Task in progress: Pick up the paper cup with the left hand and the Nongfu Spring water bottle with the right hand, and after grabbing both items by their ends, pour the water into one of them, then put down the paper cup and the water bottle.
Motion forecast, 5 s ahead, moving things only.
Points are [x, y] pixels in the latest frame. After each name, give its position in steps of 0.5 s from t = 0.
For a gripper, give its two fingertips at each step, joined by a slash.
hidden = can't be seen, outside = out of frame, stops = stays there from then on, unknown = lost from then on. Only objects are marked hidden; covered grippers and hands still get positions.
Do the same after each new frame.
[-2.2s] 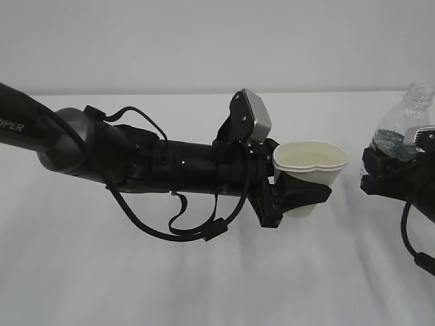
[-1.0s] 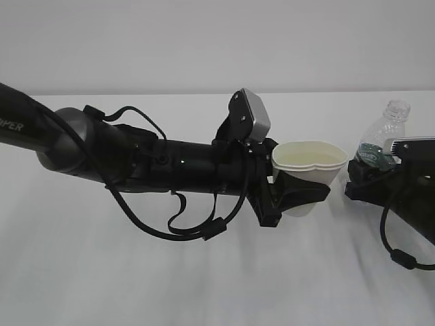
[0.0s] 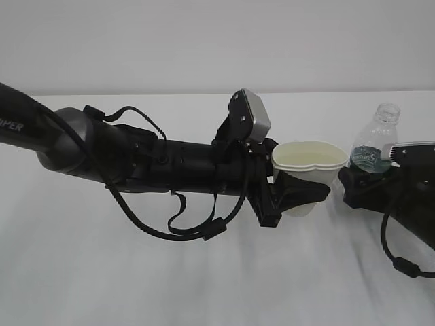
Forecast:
white paper cup: [309, 177] [307, 176] [277, 156] [248, 139] [213, 134] [177, 128] [154, 128] [136, 132] [116, 142] [105, 152] [104, 157]
robot's left gripper: [316, 170]/[328, 190] [314, 169]/[326, 189] [284, 150]/[295, 166] [255, 132]/[265, 147] [221, 126]/[232, 137] [190, 120]/[200, 129] [154, 124]/[165, 133] [145, 126]/[158, 135] [115, 136]/[131, 142] [108, 152]/[124, 156] [106, 150]/[122, 154]
robot's right gripper: [342, 174]/[376, 171] [348, 173]/[384, 168] [361, 171]/[399, 167] [371, 143]/[409, 139] [366, 146]/[403, 140] [363, 155]/[401, 148] [363, 158]/[400, 151] stops

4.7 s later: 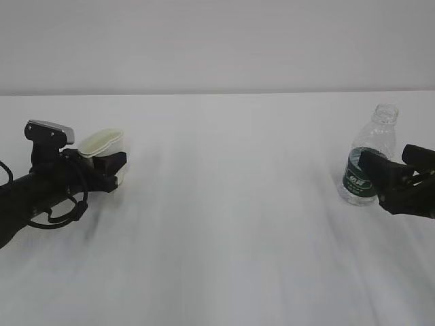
robot's left gripper: [108, 152]/[123, 156] [106, 151]/[122, 155] [105, 152]/[127, 158] [108, 154]/[134, 163] [101, 160]/[128, 168] [84, 164]/[114, 171] [73, 169]/[104, 176] [48, 154]/[81, 159] [11, 108]/[45, 111] outside outside
robot's right gripper: [363, 159]/[400, 153] [363, 159]/[400, 153] [363, 160]/[400, 153] [363, 160]/[400, 153] [363, 160]/[400, 153] [363, 155]/[400, 149] [383, 146]/[423, 141] [431, 134]/outside outside outside outside

